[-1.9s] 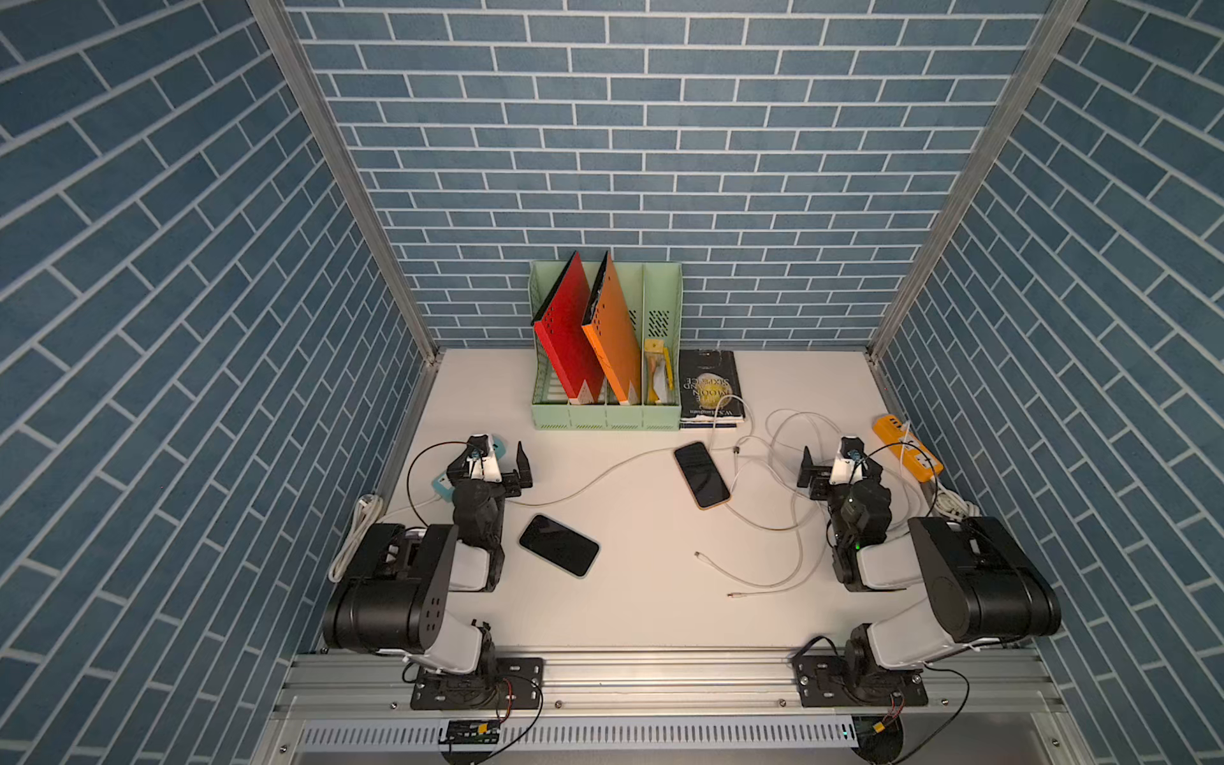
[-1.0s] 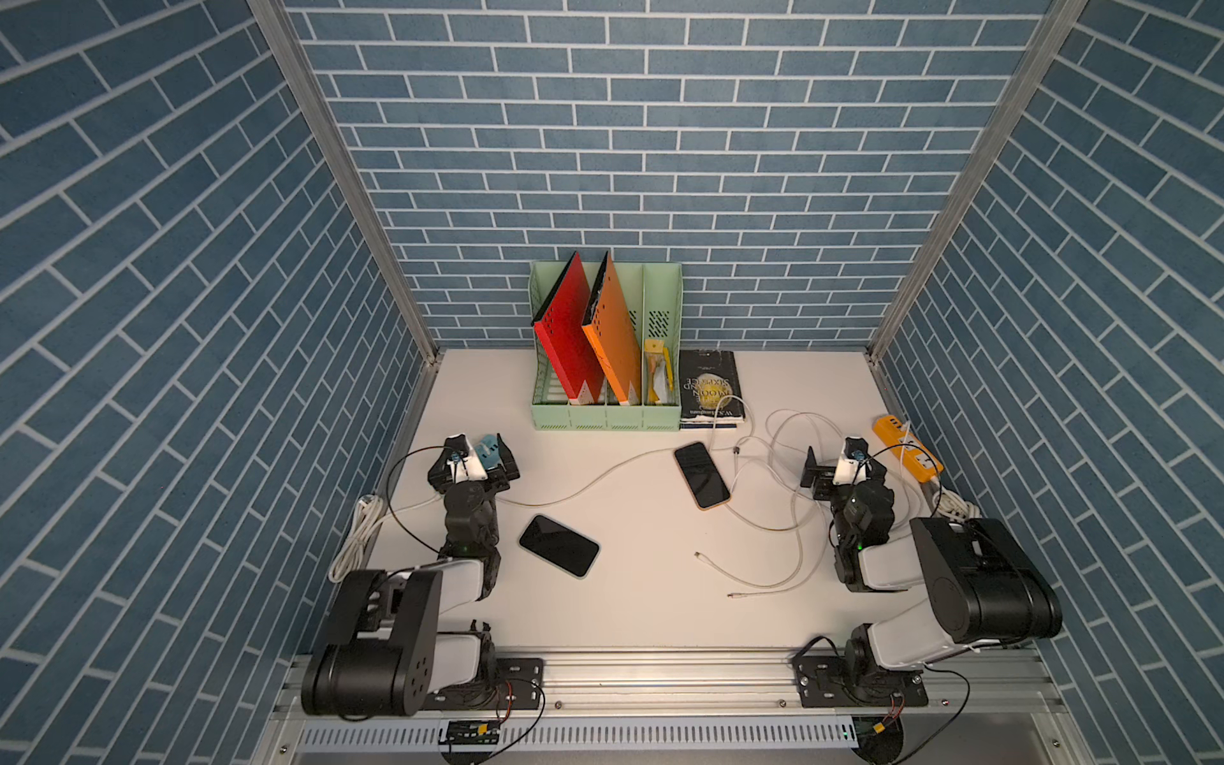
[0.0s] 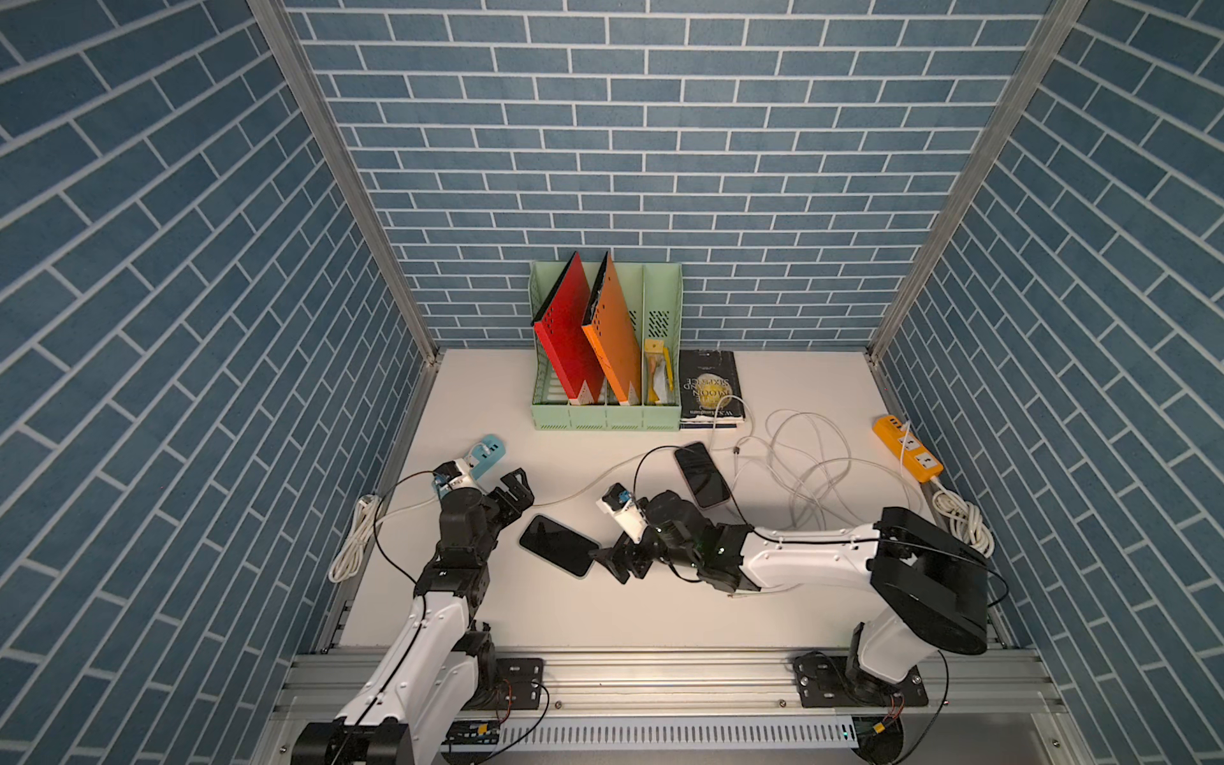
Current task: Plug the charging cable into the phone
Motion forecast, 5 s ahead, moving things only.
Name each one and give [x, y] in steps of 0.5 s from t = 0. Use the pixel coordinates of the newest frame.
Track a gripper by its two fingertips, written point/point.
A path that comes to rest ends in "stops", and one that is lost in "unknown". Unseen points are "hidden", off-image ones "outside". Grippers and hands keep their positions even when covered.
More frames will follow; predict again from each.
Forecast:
black phone with light blue case: [558, 545] [559, 545] [560, 545] [562, 545] [581, 540] [600, 535] [612, 528] [615, 517] [618, 504] [618, 464] [620, 468]
robot's left gripper: [487, 496]/[523, 471] [483, 509]/[521, 484] [481, 511]/[519, 485] [481, 512]/[519, 487] [511, 504]/[544, 487] [559, 515]/[585, 503] [592, 526]/[609, 517] [603, 523]/[605, 521] [612, 493]/[614, 493] [608, 455]/[610, 454] [615, 466]/[618, 465]
robot's right gripper: [590, 554]/[615, 517] [572, 570]/[597, 527] [561, 572]/[584, 532] [556, 565]/[578, 532] [599, 568]/[621, 538] [602, 551]/[624, 527] [601, 553]/[622, 529] [600, 552]/[621, 528] [633, 513]/[657, 490] [690, 536]/[714, 519] [704, 566]/[726, 550]

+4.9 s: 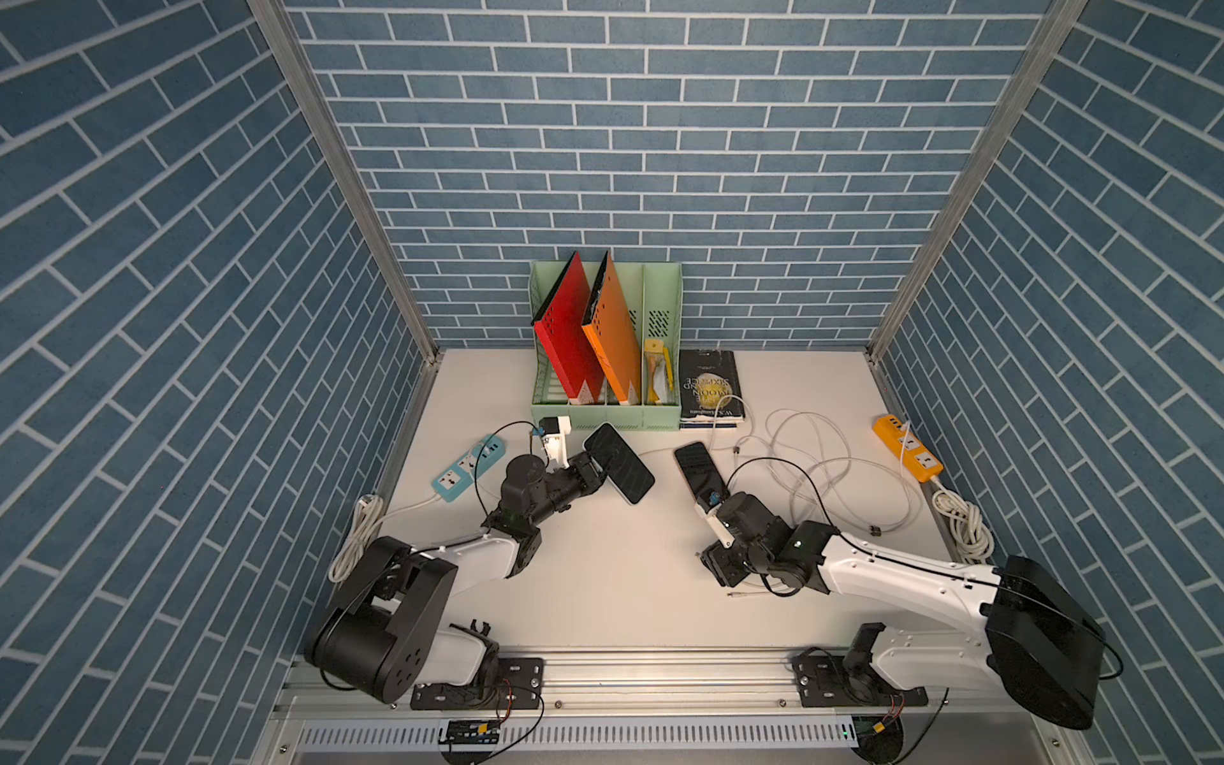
white charging cable: [777, 520] [777, 520] [777, 520] [777, 520] [777, 520] [775, 519] [774, 517] [773, 516] [770, 513] [760, 509] [750, 504]
robot's right gripper: [703, 561]/[725, 544] [706, 569]/[721, 557] [703, 563]/[708, 559] [692, 548]/[692, 548] [686, 552]/[700, 539] [686, 556]/[698, 544] [689, 554]/[697, 545] [692, 548]/[695, 545] [684, 541]/[687, 537] [647, 493]/[651, 490] [644, 521]/[647, 517]

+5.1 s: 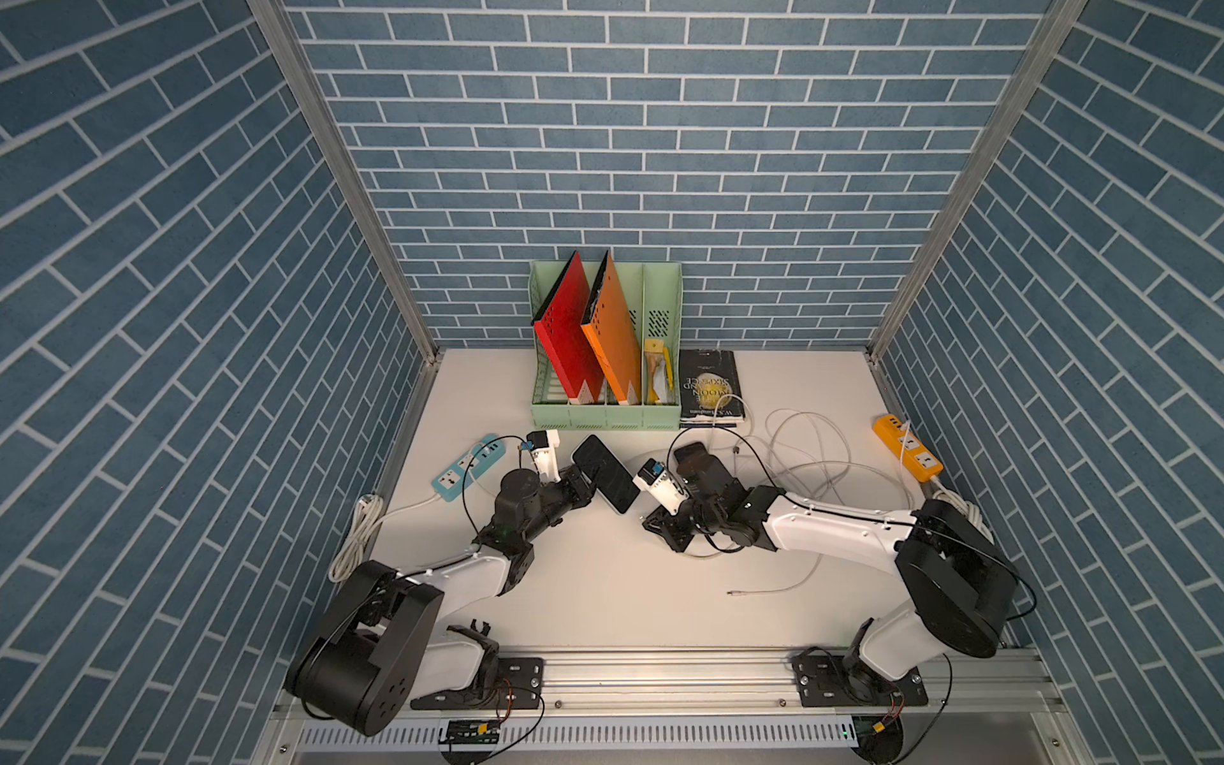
black phone with light blue case: [606, 474] [592, 477] [583, 479] [583, 481] [583, 483] [583, 484] [592, 482] [610, 480] [618, 487] [626, 494] [629, 497]
robot's left gripper: [601, 463]/[604, 462] [578, 467]/[581, 466] [578, 469]/[581, 468] [578, 472]/[581, 471] [578, 474]/[581, 472] [578, 474]/[581, 473] [584, 472]/[587, 471] [608, 466]/[610, 466] [622, 473]/[623, 475] [627, 481]/[627, 482] [627, 483]/[627, 483]
robot's right gripper: [645, 526]/[648, 522] [643, 542]/[648, 534] [648, 544]/[655, 535] [644, 544]/[650, 536] [644, 550]/[650, 541] [646, 547]/[648, 544] [660, 528]/[662, 525] [658, 514]/[660, 511] [658, 554]/[658, 552] stops

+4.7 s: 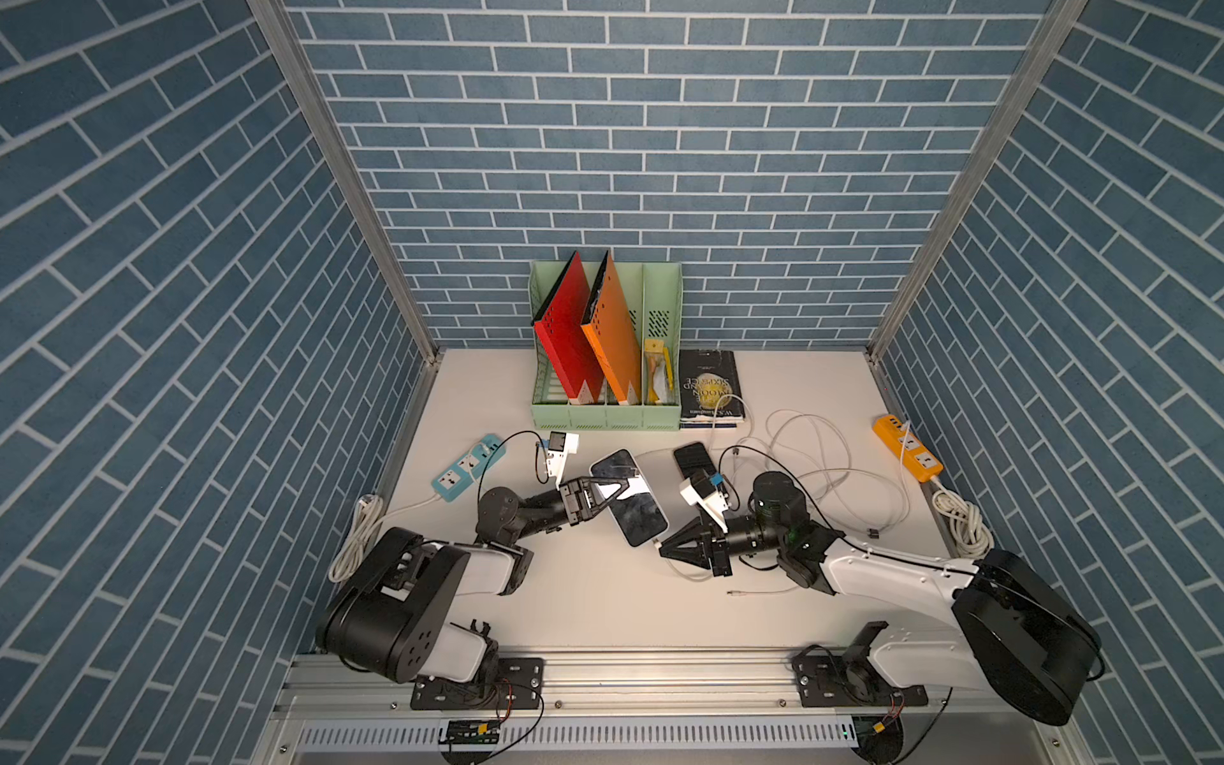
robot's left gripper: [628, 483]/[628, 483] [627, 483]/[627, 483] [627, 483]/[627, 483] [627, 483]/[627, 483] [627, 484]/[627, 484] [627, 484]/[627, 484] [624, 480]/[624, 480] [621, 474]/[621, 474] [623, 478]/[623, 478] [619, 484]/[620, 483] [603, 473]/[609, 470]
robot's right gripper: [661, 551]/[661, 549] [659, 553]/[659, 551] [658, 553]/[658, 551] [657, 552]/[657, 550] [659, 551]/[658, 549] [657, 550]/[657, 548] [651, 544]/[651, 542] [650, 533]/[650, 531] [649, 523]/[649, 519] [665, 499]/[677, 489] [688, 491]/[714, 482]

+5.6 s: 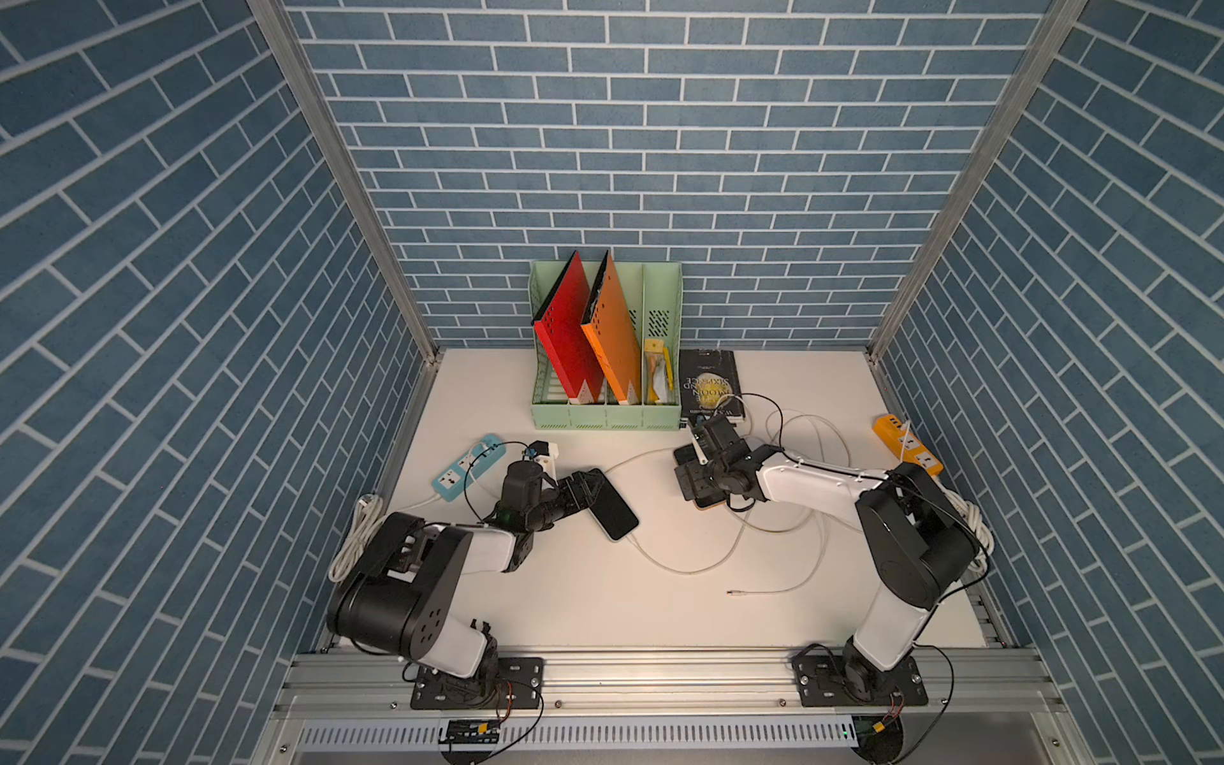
black phone with pink case: [700, 474] [699, 476] [697, 476] [687, 477] [673, 479] [658, 480] [658, 480] [658, 480] [631, 484] stops
robot's left gripper: [581, 488]/[602, 479] [543, 475]/[572, 462] [553, 483]/[582, 471] [593, 476]/[618, 469] [631, 472]/[650, 467] [647, 472]/[664, 468] [654, 471]/[658, 469] [653, 470]/[656, 469] [628, 470]/[630, 469] stops
robot's right gripper: [681, 480]/[720, 465] [681, 484]/[719, 468] [684, 486]/[714, 475] [675, 487]/[704, 475] [660, 489]/[686, 475] [648, 496]/[673, 479] [645, 498]/[670, 481] [650, 493]/[680, 469] [689, 518]/[714, 499] [712, 585]/[734, 562] [696, 576]/[713, 552]

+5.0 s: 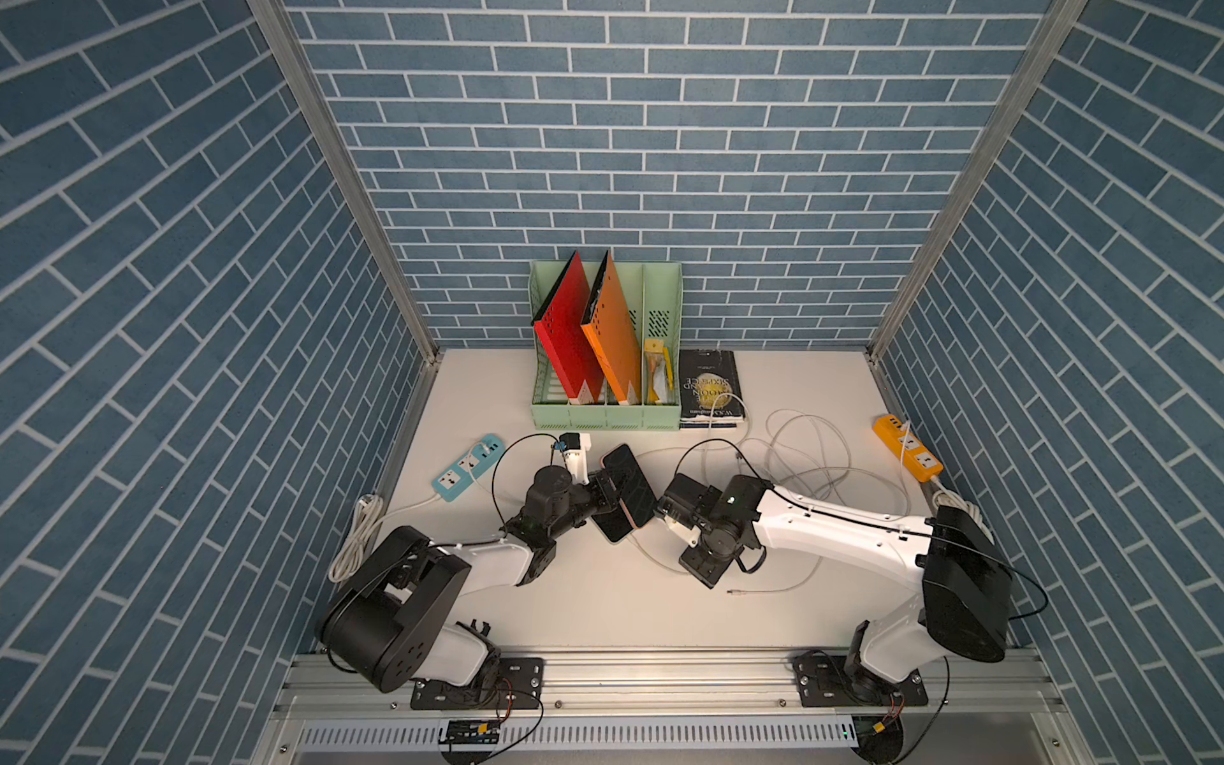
black phone with pink case: [631, 486] [631, 487] [631, 488] [631, 488] [631, 491] [615, 488] [599, 486] stops
white charging cable: [799, 507] [799, 507] [799, 507] [799, 507] [798, 505] [786, 498] [774, 490] stops
robot's left gripper: [628, 472]/[630, 471] [628, 475]/[631, 474] [628, 475]/[631, 474] [628, 475]/[631, 474] [628, 479]/[631, 478] [616, 472]/[619, 472] [592, 472]/[595, 471] stops
robot's right gripper: [696, 576]/[713, 552] [738, 610]/[741, 569] [748, 620]/[746, 579] [744, 604]/[744, 584] [742, 597]/[741, 587] [698, 580]/[699, 577] [669, 506]/[670, 503] [674, 503]/[681, 494] stops

